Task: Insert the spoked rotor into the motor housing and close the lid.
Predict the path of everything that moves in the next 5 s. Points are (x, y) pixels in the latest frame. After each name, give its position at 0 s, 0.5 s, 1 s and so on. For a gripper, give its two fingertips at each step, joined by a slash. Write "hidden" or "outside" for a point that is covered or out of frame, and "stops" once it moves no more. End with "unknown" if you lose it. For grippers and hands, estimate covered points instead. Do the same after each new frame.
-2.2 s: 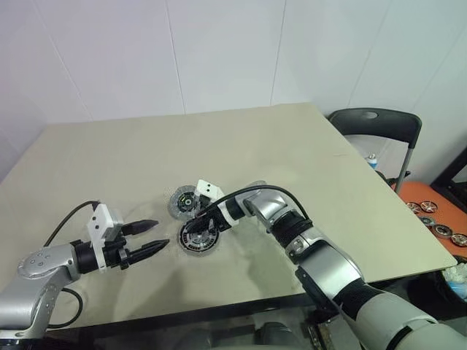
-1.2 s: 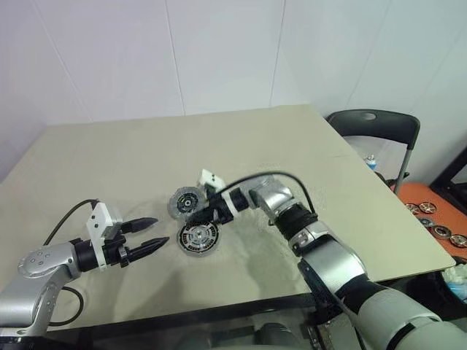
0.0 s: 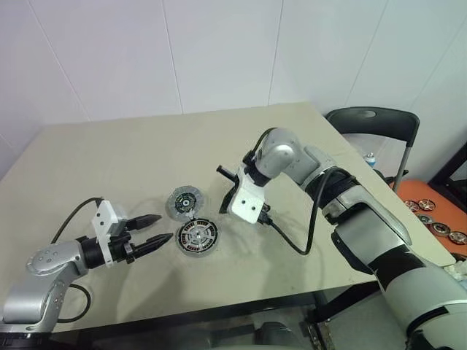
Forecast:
spoked rotor: (198, 236) (197, 235) (197, 235) (196, 235) (197, 238) (197, 228) (202, 221) (202, 225) (200, 225) stops
round motor housing: (198, 238) (197, 237) (197, 237) (196, 237) (197, 241) (197, 233) (202, 226) (202, 228) (200, 228) stops
gray motor lid: (185, 203) (185, 203) (184, 203) (184, 203) (170, 210) (184, 207) (209, 200) (217, 197) stops
left gripper: (162, 217)/(174, 234) (164, 218)/(176, 236) (164, 220)/(176, 238) (165, 222)/(177, 240) (164, 219)/(177, 236) (165, 216)/(178, 234) (171, 214)/(182, 232) stops
right gripper: (220, 212)/(233, 217) (217, 222)/(229, 227) (211, 229)/(223, 234) (207, 234)/(219, 239) (214, 241)/(222, 245) (210, 231)/(216, 237) (213, 226)/(217, 232) (210, 234)/(214, 239) (210, 231)/(216, 236) (211, 229)/(218, 233) (212, 228)/(219, 232)

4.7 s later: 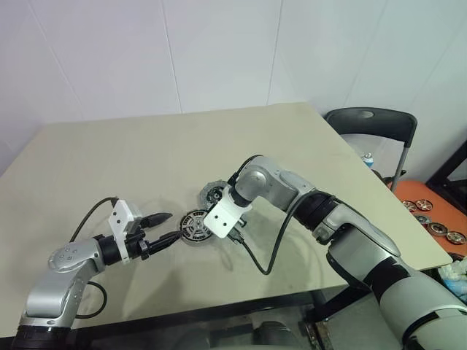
spoked rotor: (198, 225) (198, 225) (198, 221) (207, 220) (218, 220) (210, 225) (205, 229) stops
round motor housing: (198, 227) (198, 227) (197, 224) (206, 224) (217, 225) (209, 229) (205, 232) stops
gray motor lid: (217, 196) (217, 196) (224, 198) (239, 208) (256, 220) (249, 224) stops
left gripper: (173, 214)/(184, 233) (170, 215)/(181, 233) (169, 215)/(181, 232) (171, 211)/(184, 228) (175, 207)/(187, 223) (173, 212)/(186, 228) (172, 213)/(185, 229) (172, 210)/(184, 227) (175, 203)/(185, 222) (177, 205)/(187, 223) (179, 206)/(188, 224)
right gripper: (212, 228)/(218, 232) (213, 228)/(219, 232) (212, 225)/(218, 230) (218, 225)/(223, 231) (226, 227)/(231, 233) (215, 236)/(219, 242) (208, 240)/(212, 247) (220, 210)/(221, 221) (261, 176)/(257, 185) (258, 201)/(255, 209) (255, 225)/(253, 232)

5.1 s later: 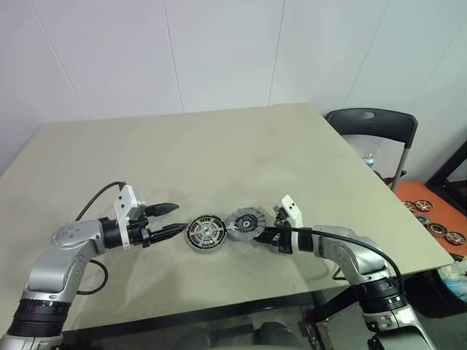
round motor housing: (206, 233) (203, 232) (201, 230) (203, 229) (203, 229) (202, 229) (201, 229) (201, 228) (199, 229) stops
gray motor lid: (246, 224) (234, 214) (220, 202) (206, 205) (202, 209) (199, 215) (198, 220) (198, 221) (196, 222) (193, 222) (191, 222)
left gripper: (180, 206)/(188, 225) (178, 204)/(188, 223) (178, 202)/(188, 221) (178, 202)/(187, 220) (177, 203)/(186, 221) (176, 204)/(186, 221) (176, 204)/(186, 221) (172, 204)/(183, 221) (158, 210)/(170, 226) (144, 215)/(157, 232) (135, 216)/(150, 233)
right gripper: (254, 230)/(252, 237) (240, 220)/(239, 227) (225, 208)/(225, 214) (217, 202)/(214, 207) (214, 201)/(212, 207) (211, 203)/(209, 208) (206, 209)/(205, 215) (198, 213)/(199, 221) (191, 210)/(193, 225) (184, 206)/(186, 229) (180, 204)/(182, 232)

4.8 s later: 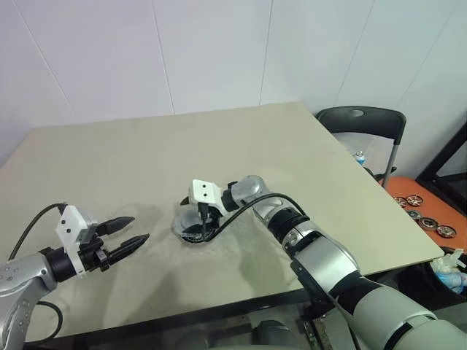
left gripper: (135, 218)/(150, 235) (135, 214)/(150, 231) (136, 211)/(151, 227) (137, 210)/(152, 226) (140, 209)/(155, 226) (137, 214)/(151, 231) (117, 217)/(132, 235) (120, 215)/(136, 232) (123, 215)/(138, 233) stops

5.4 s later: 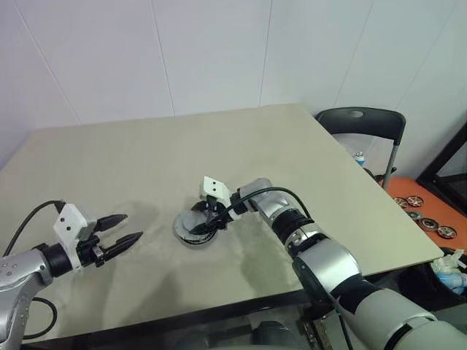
gray motor lid: (193, 225) (198, 228) (196, 228) (195, 227) (198, 229) (198, 229) (203, 229) stops
left gripper: (128, 216)/(143, 233) (130, 214)/(145, 230) (131, 213)/(146, 229) (133, 212)/(148, 228) (134, 211)/(149, 228) (134, 211)/(150, 227) (135, 211)/(150, 227) (137, 208)/(152, 224) (139, 207)/(155, 223) (150, 205)/(164, 219) (172, 208)/(180, 215)
right gripper: (190, 209)/(189, 232) (193, 214)/(194, 238) (191, 212)/(192, 236) (190, 211)/(190, 236) (193, 214)/(196, 238) (193, 214)/(196, 238) (198, 214)/(200, 239) stops

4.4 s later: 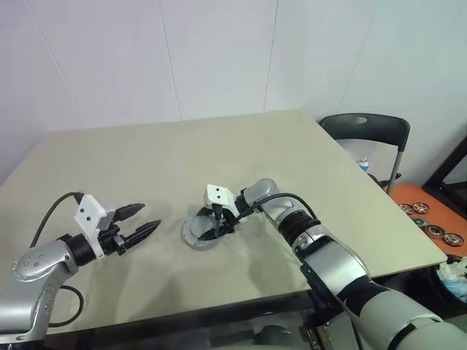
left gripper: (145, 205)/(161, 220) (167, 207)/(177, 216) (190, 209)/(192, 211) (199, 215)/(201, 218) (202, 219)/(204, 221) (205, 223)/(207, 225) (206, 222)/(208, 225) (207, 219)/(209, 221) (208, 215)/(210, 217) (202, 221)/(204, 223) (200, 219)/(202, 222)
right gripper: (196, 215)/(198, 239) (197, 215)/(199, 239) (198, 214)/(200, 238) (199, 215)/(200, 238) (199, 215)/(200, 238) (199, 215)/(200, 238) (200, 215)/(199, 238) (204, 214)/(204, 238) (213, 206)/(210, 227) (224, 203)/(219, 218) (231, 217)/(228, 222)

